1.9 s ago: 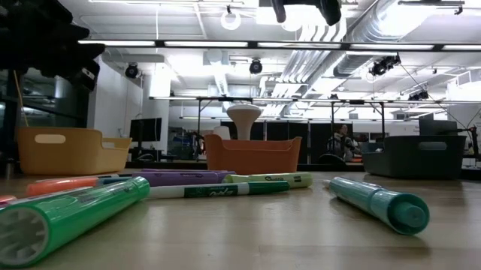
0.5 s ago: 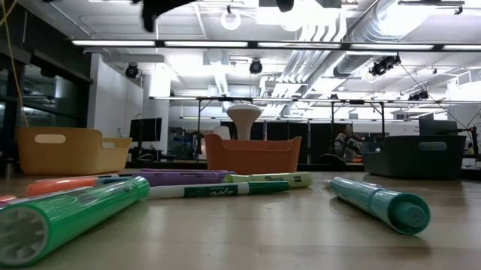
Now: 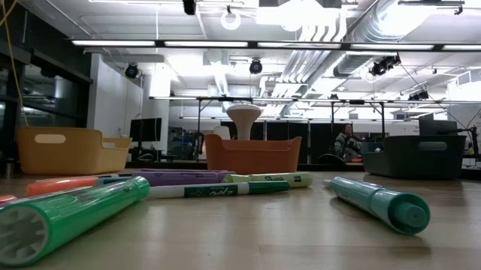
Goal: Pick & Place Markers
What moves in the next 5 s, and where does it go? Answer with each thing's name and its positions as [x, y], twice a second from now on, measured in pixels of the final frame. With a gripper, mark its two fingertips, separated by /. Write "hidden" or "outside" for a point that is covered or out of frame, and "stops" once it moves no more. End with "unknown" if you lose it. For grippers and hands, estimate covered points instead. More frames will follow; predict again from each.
light purple marker: hidden hidden hidden hidden [188, 22] [135, 60] [109, 96] [101, 127] hidden hidden hidden
robot's left gripper: outside outside outside outside [201, 18]/[203, 15] [146, 62]/[149, 59] [108, 102]/[113, 101] [89, 135]/[95, 135] [86, 152]/[91, 152] [74, 162]/[85, 163] [88, 153]/[102, 152]
robot's right gripper: outside outside outside outside outside outside stops

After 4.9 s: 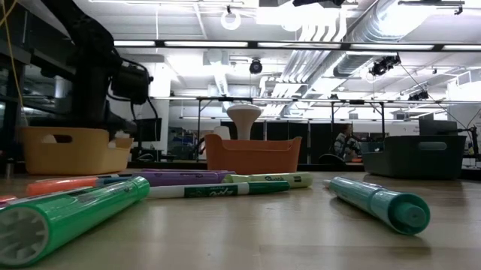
slim purple marker: [188, 174] [188, 174] [188, 174] [188, 174] [187, 174] [187, 174] [185, 174] [184, 174] [174, 147] [162, 113] [154, 93]
green Expo marker: [216, 190] [216, 190] [216, 190] [217, 190] [222, 191] [228, 192] [232, 193] [233, 192] stops
robot's left gripper: [79, 159]/[95, 159] [103, 121]/[115, 119] [124, 73]/[133, 68] [123, 43]/[130, 34] [127, 28]/[131, 17] [126, 27]/[130, 15] [126, 27]/[130, 16] [123, 30]/[127, 19] [123, 29]/[127, 18] [123, 29]/[127, 18] [129, 21]/[131, 9]
robot's right gripper: outside/[294, 3] outside outside/[307, 15] [249, 35]/[250, 49] [203, 114]/[209, 118] [205, 178]/[212, 175] [199, 189]/[206, 186] [207, 194]/[209, 193] [206, 182]/[208, 182] [193, 141]/[194, 141] [168, 64]/[170, 66]

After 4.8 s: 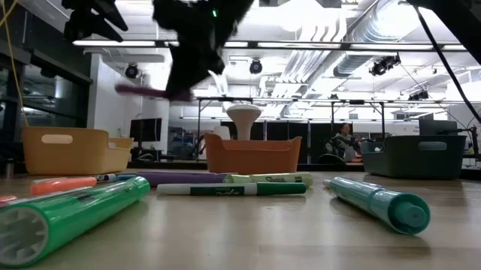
slim purple marker: [154, 93] hidden hidden hidden hidden hidden hidden hidden hidden [135, 36] [106, 60]
robot's left gripper: [124, 29]/[128, 18] outside outside outside outside outside outside outside outside [146, 22]/[150, 19] [108, 59]/[113, 58]
robot's right gripper: [168, 89]/[170, 90] [175, 24]/[177, 26] outside outside outside outside outside outside outside outside outside

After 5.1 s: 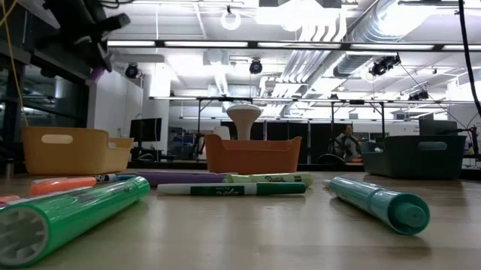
slim purple marker: [98, 66] [97, 95] [96, 123] hidden hidden hidden hidden hidden hidden hidden hidden
robot's left gripper: [106, 65]/[111, 63] [92, 102]/[97, 101] [94, 128]/[100, 128] [95, 142]/[104, 142] [101, 131]/[114, 130] [107, 89]/[119, 84] [104, 77]/[114, 68] [77, 79]/[93, 71] [14, 99]/[41, 93] outside outside
robot's right gripper: outside outside outside outside outside outside outside outside/[333, 14] outside/[333, 14] stops

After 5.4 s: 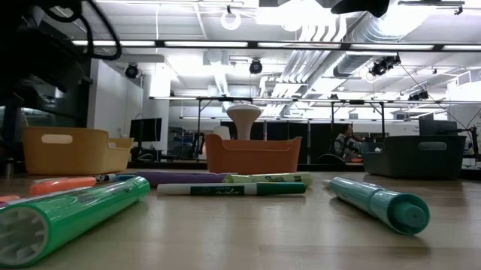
robot's left gripper: outside outside [5, 128]/[5, 128] outside outside [16, 143]/[16, 143] outside outside outside/[4, 125] outside outside
robot's right gripper: outside/[332, 10] outside/[332, 11] outside/[332, 12] outside/[333, 11] outside/[334, 9] outside/[336, 10] outside/[337, 10] outside/[337, 12] outside/[338, 11] outside/[341, 9] outside/[349, 9]

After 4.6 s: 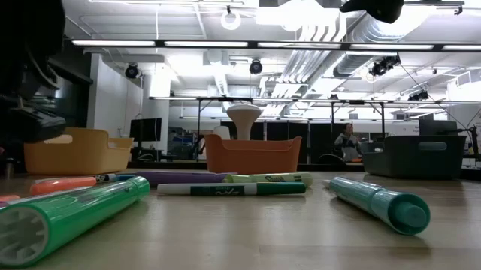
robot's left gripper: outside outside [14, 118]/[19, 125] outside outside [6, 168]/outside outside outside outside outside outside
robot's right gripper: outside/[342, 9] outside/[350, 8] outside/[351, 6] outside/[352, 5] outside/[353, 5] outside/[353, 5] stops

